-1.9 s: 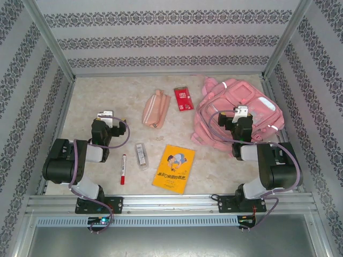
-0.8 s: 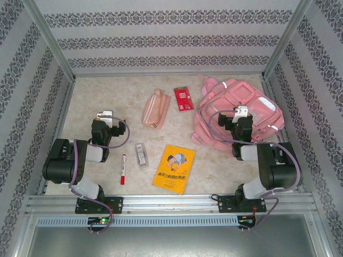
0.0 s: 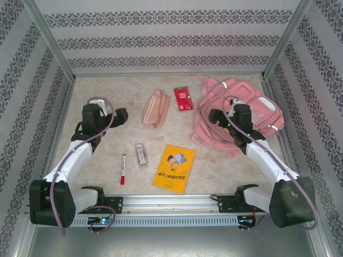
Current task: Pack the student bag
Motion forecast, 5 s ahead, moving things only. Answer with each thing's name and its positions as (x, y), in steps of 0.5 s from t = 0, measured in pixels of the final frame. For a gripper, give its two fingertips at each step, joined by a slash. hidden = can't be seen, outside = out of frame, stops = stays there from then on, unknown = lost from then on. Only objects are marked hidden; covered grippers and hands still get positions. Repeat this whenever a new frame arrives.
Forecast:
peach pencil pouch: (156, 110) (156, 110) (156, 110) (156, 110) (156, 110) (156, 110) (152, 111) (133, 116) (102, 130) stops
red packet: (183, 99) (183, 99) (183, 99) (183, 99) (183, 99) (183, 99) (183, 99) (183, 99) (182, 100) (153, 119) (142, 133)
robot's left gripper: (108, 115)/(124, 111) (140, 129)/(156, 130) (151, 138)/(167, 141) (143, 144)/(160, 146) (148, 132)/(165, 133) (145, 109)/(162, 108) (141, 115)/(158, 114) (119, 124)/(136, 120) (90, 138)/(107, 131) (89, 121)/(107, 112) (123, 120)/(137, 112)
robot's right gripper: (213, 112)/(229, 116) (186, 130)/(199, 130) (204, 122)/(211, 123) (186, 134)/(195, 134) (200, 118)/(208, 119) (194, 100)/(204, 101) (186, 101)/(194, 103) (171, 96)/(180, 98) (169, 101)/(177, 103) (140, 124)/(147, 125) (145, 121)/(153, 121)

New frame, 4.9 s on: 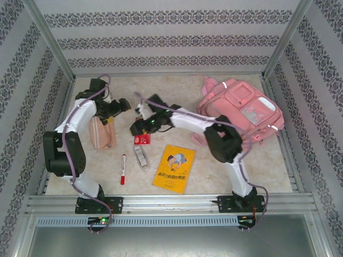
pink backpack: (237, 115) (237, 115) (236, 114) (230, 114) (211, 113) (208, 113) (205, 112) (183, 111) (177, 111) (175, 111) (172, 110)
red packet: (142, 133) (142, 133) (133, 135) (125, 137) stops
robot's left gripper: (113, 119)/(128, 110) (139, 128)/(153, 123) (125, 133)/(139, 127) (119, 123)/(135, 117) (135, 127)/(149, 120) (160, 116)/(174, 112) (176, 119)/(181, 118) (152, 130)/(163, 129) (163, 102)/(176, 106) (181, 117)/(191, 127) (180, 120)/(187, 129)
robot's right gripper: (131, 134)/(139, 133) (205, 102)/(213, 107) (212, 98)/(219, 100) (206, 102)/(206, 102) (161, 102)/(161, 102) (213, 96)/(220, 100) (225, 124)/(229, 127) (203, 108)/(206, 110) (217, 105)/(222, 108) (218, 114)/(225, 118) (218, 115)/(224, 119)

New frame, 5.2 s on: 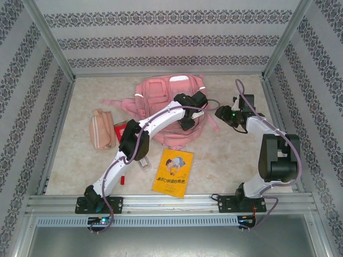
pink backpack: (171, 109) (172, 109) (175, 108) (178, 107) (180, 107) stops
robot's left gripper: (180, 120)/(185, 126) (184, 109)/(184, 109) (183, 103)/(183, 103) (183, 101)/(183, 101) (186, 99)/(186, 99) (185, 100)/(185, 100) (186, 102)/(186, 102) (189, 108)/(189, 108) (188, 108)/(192, 112) (183, 126)/(192, 128) (189, 130)/(198, 133)
robot's right gripper: (217, 113)/(223, 118) (212, 105)/(219, 105) (211, 101)/(216, 100) (212, 103)/(215, 101) (216, 109)/(219, 106) (217, 108)/(217, 108) (213, 118)/(213, 118) (193, 134)/(193, 134) (194, 133)/(197, 134) (203, 124)/(209, 129) (199, 127)/(204, 132)

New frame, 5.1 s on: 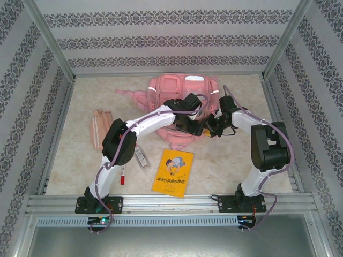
robot's left gripper: (189, 131)/(198, 134) (190, 133)/(193, 134) (188, 131)/(188, 131) (166, 134)/(167, 134) (176, 123)/(176, 123) (170, 125)/(170, 125) (146, 115)/(146, 115) (141, 109)/(147, 109) (168, 125)/(176, 131) (181, 116)/(187, 124) (182, 116)/(187, 126)
robot's right gripper: (200, 128)/(203, 133) (200, 130)/(202, 133) (201, 131)/(202, 132) (205, 126)/(209, 130) (185, 130)/(189, 122) (185, 132)/(185, 132) (188, 132)/(188, 132) (189, 125)/(200, 110) (211, 121)/(221, 128) (210, 128)/(220, 134) (209, 133)/(219, 141)

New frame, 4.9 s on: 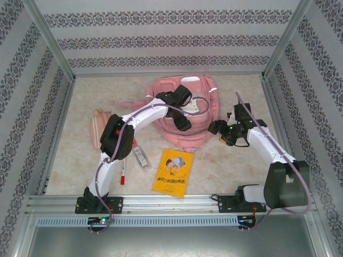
pink backpack: (183, 111) (183, 105) (185, 96) (186, 101) (185, 102) (182, 102) stops
yellow book: (173, 173) (173, 173) (173, 173) (173, 173) (173, 173) (173, 173) (172, 173) (172, 173) (174, 171) (175, 160) (168, 134)
robot's left gripper: (182, 117)/(187, 127) (186, 110)/(186, 110) (185, 84)/(186, 84) (187, 85)/(187, 85) (186, 94)/(186, 95) (162, 125)/(171, 129) (157, 160)/(168, 160) (160, 161)/(169, 160) (170, 159)/(175, 158) (174, 148)/(176, 148) (166, 126)/(167, 128)
robot's right gripper: (209, 131)/(219, 139) (209, 135)/(217, 141) (206, 137)/(212, 142) (204, 117)/(211, 124) (192, 148)/(202, 152) (187, 165)/(193, 166) (188, 165)/(189, 165) (187, 165)/(189, 166) (186, 163)/(187, 164) (186, 152)/(192, 153) (184, 149)/(192, 135)

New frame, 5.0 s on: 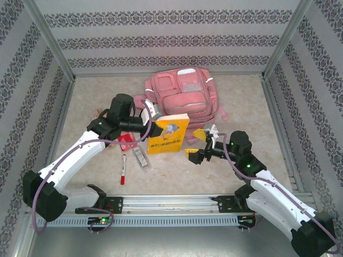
pink backpack: (182, 102) (182, 102) (182, 102) (182, 102) (182, 102) (182, 102) (180, 102) (181, 101) (186, 105) (191, 107) (194, 108)
yellow book: (168, 134) (173, 92) (176, 92) (202, 94) (227, 95) (231, 100) (230, 104) (217, 119) (195, 117) (192, 107) hidden
robot's left gripper: (166, 127)/(167, 129) (165, 84)/(165, 85) (164, 85)/(164, 84) (163, 89)/(168, 88) (186, 103)/(193, 115) (189, 106)/(196, 118) (191, 111)/(191, 111) (186, 90)/(186, 90) (188, 79)/(189, 79) (197, 84)/(198, 84) (198, 84)/(198, 84)
robot's right gripper: (184, 150)/(192, 135) (185, 123)/(194, 122) (187, 98)/(189, 103) (196, 93)/(196, 94) (238, 96)/(238, 98) (240, 102)/(240, 104) (238, 106)/(238, 107) (229, 122)/(229, 123) (206, 118)/(206, 120) (203, 105)/(203, 107) (198, 100)/(198, 102)

